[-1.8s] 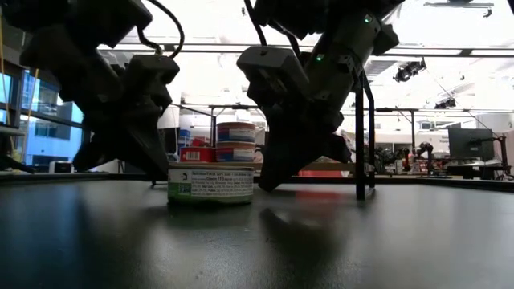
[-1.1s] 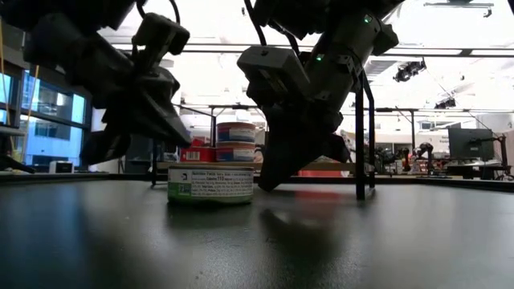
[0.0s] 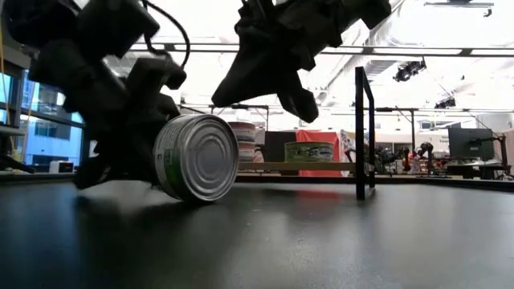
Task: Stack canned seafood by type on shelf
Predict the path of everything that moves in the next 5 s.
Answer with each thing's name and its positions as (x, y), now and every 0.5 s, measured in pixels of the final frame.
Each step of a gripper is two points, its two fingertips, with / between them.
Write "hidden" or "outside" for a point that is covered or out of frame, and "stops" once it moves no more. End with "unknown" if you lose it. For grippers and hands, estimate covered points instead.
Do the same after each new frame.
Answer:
green and white tuna can: (196, 158) (198, 158) (198, 158) (197, 158) (197, 158) (194, 158) (184, 123) (217, 125) (250, 127) (273, 127) (280, 127)
left gripper: (165, 185)/(169, 181) (155, 90)/(159, 86) (173, 48)/(177, 44) (184, 65)/(204, 41) (178, 126)/(218, 108) (165, 146)/(218, 136) (161, 111)/(186, 112) (200, 118)/(220, 118) (240, 124)/(254, 124) (264, 129)/(279, 127) (267, 131)/(288, 126)
right gripper: (212, 100)/(218, 107) (276, 61)/(283, 67) (310, 72)/(317, 77) (357, 89)/(362, 94) (373, 94)/(379, 98) (372, 94)/(379, 98) (371, 94)/(378, 98) (376, 88)/(384, 93) (381, 83)/(389, 87) (384, 79)/(392, 84) (383, 79)/(391, 83)

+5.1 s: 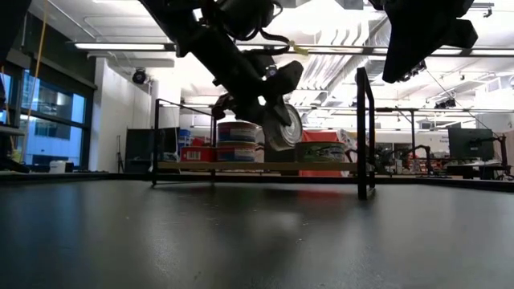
green and white tuna can: (282, 127) (288, 123) (279, 127) (281, 133) (277, 137) (269, 140) (272, 147) (275, 153) stops
left gripper: (267, 132)/(290, 125) (275, 126)/(296, 118) (267, 131)/(288, 125) (268, 134)/(289, 131) (266, 138)/(279, 133) (263, 144)/(259, 133) (262, 146)/(262, 135) (261, 147)/(264, 136) outside outside outside

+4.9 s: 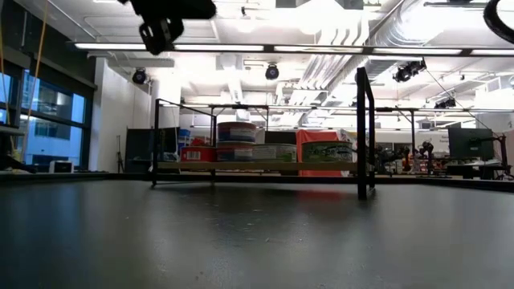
green and white tuna can: hidden hidden (371, 191) (305, 189) (305, 189) (300, 189) (284, 189) (267, 188) (258, 186) (257, 176) (256, 166)
left gripper: outside outside (207, 31)/(212, 25) (266, 64)/(271, 57) (272, 144)/(278, 138) (272, 149)/(278, 143) (254, 167)/(261, 162) (237, 164)/(244, 160) (222, 153)/(228, 147) (217, 161)/(226, 154) (213, 169)/(223, 161)
right gripper: outside outside (363, 149)/(373, 152) (361, 118)/(368, 122) (382, 166)/(390, 171) (356, 178)/(365, 183) (325, 154)/(335, 160) (304, 124)/(313, 131) (334, 176)/(343, 181) (319, 164)/(328, 170) (305, 152)/(314, 158)

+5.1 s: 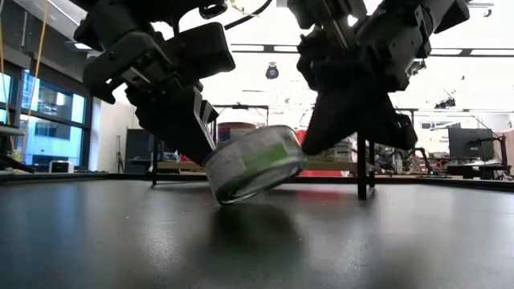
green and white tuna can: (255, 165) (229, 156) (210, 158) (191, 157) (190, 157) (194, 157) (199, 157) (206, 137) (214, 86) (260, 92) (276, 122)
left gripper: (212, 171)/(222, 162) (192, 179)/(204, 169) (177, 173)/(188, 165) (145, 132)/(157, 116) (135, 69)/(149, 22) (149, 82)/(176, 45) (169, 114)/(212, 97) (186, 114)/(228, 112) (198, 67)/(215, 72) (251, 89)/(256, 81) (278, 131)/(271, 112)
right gripper: (302, 149)/(311, 156) (263, 118)/(271, 123) (252, 108)/(259, 115) (290, 105)/(296, 111) (368, 121)/(377, 126) (406, 129)/(416, 134) (435, 135)/(446, 139) (449, 125)/(459, 130) (440, 93)/(448, 98) (429, 78)/(437, 83) (421, 76)/(429, 82)

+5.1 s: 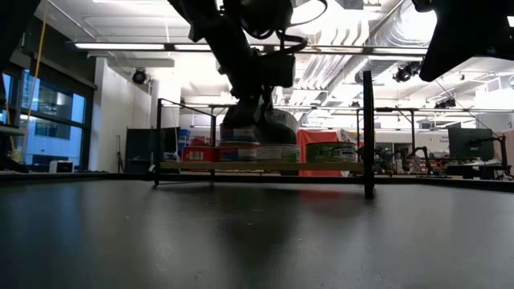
left gripper: (282, 140)/(272, 119) (269, 139)/(269, 120) (258, 137)/(264, 119) (251, 107)/(257, 95) (232, 81)/(237, 75) (202, 100)/(207, 94) (201, 101)/(206, 95) (229, 114)/(235, 108) (253, 137)/(259, 131) (262, 163)/(269, 157) (260, 169)/(267, 164)
right gripper: (419, 76)/(427, 82) (421, 78)/(430, 83) (424, 80)/(433, 85) (427, 80)/(435, 85) outside outside outside outside (367, 167)/(379, 173) (340, 189)/(351, 195) (328, 166)/(339, 172)

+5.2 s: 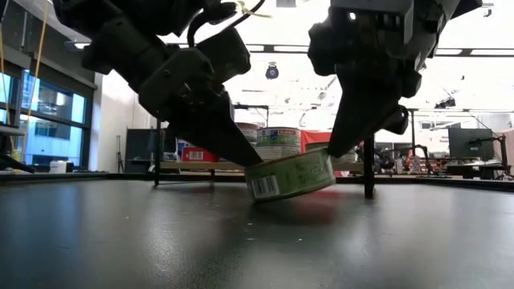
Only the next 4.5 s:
green can with gold lid: (290, 175) (271, 163) (255, 158) (245, 158) (245, 158) (245, 158) (257, 144) (280, 122) (303, 99) (318, 107)
left gripper: (257, 169)/(264, 163) (232, 195)/(240, 188) (175, 178)/(183, 171) (180, 118)/(186, 112) (230, 107)/(236, 102) (230, 146)/(241, 134) (236, 148)/(247, 138) (268, 119)/(271, 122) (299, 91)/(294, 105) (311, 86)/(303, 106)
right gripper: (327, 153)/(337, 158) (290, 120)/(298, 127) (293, 93)/(300, 100) (355, 81)/(362, 86) (436, 82)/(447, 86) (473, 85)/(486, 89) outside outside outside outside

